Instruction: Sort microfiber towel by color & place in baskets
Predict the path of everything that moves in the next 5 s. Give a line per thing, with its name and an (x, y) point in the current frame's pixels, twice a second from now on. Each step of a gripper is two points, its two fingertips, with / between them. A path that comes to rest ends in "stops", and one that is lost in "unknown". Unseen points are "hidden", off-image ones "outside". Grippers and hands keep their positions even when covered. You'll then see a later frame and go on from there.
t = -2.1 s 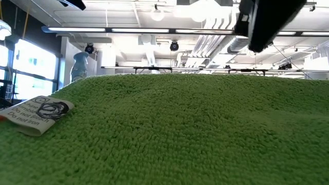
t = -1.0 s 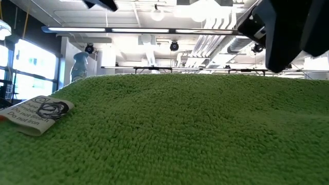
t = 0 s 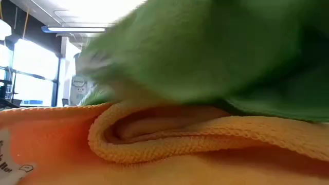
green microfiber towel: (218, 58) (202, 55) (174, 44) (158, 28) (139, 27) (58, 31) hidden hidden hidden hidden hidden
robot's left gripper: (140, 0)/(140, 0) outside outside outside outside outside outside outside outside outside outside
robot's right gripper: (232, 15)/(232, 15) outside outside outside outside outside outside outside outside outside outside

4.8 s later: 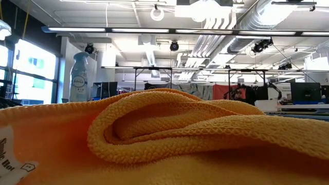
robot's right gripper: outside outside (178, 3)/(185, 11) (176, 19)/(184, 27) (177, 19)/(184, 26) (180, 18)/(186, 24) (184, 21)/(189, 26) (184, 20)/(189, 26) (183, 20)/(188, 26) (180, 17)/(186, 24) (179, 18)/(185, 24)

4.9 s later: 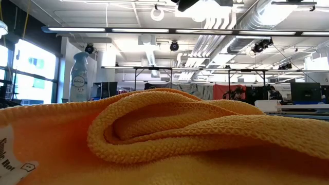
orange microfiber towel: (162, 143) (162, 143) (165, 142) (169, 141) (172, 141) (252, 28) hidden hidden hidden hidden hidden
robot's left gripper: outside outside outside outside outside outside outside outside (123, 11)/(119, 3) (117, 29)/(116, 21) (110, 36)/(110, 30)
robot's right gripper: (180, 17)/(186, 24) (180, 15)/(185, 24) (184, 73)/(181, 79) outside/(196, 183) (211, 167)/(211, 166) outside outside outside outside outside outside

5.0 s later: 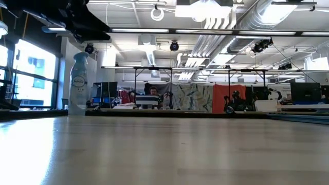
robot's left gripper: (110, 36)/(110, 30) (104, 36)/(99, 27) (90, 32)/(81, 22) (87, 34)/(77, 24) (87, 39)/(78, 31) stops
robot's right gripper: outside outside outside outside outside outside (264, 57)/(263, 57) (190, 66)/(190, 66) (209, 66)/(209, 66) (238, 61)/(238, 61) (254, 62)/(254, 62)

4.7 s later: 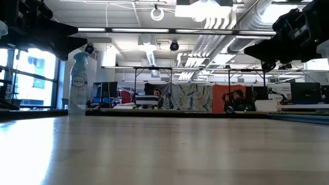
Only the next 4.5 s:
robot's right gripper: (246, 59)/(246, 59) (257, 56)/(257, 56) (263, 60)/(263, 60) stops

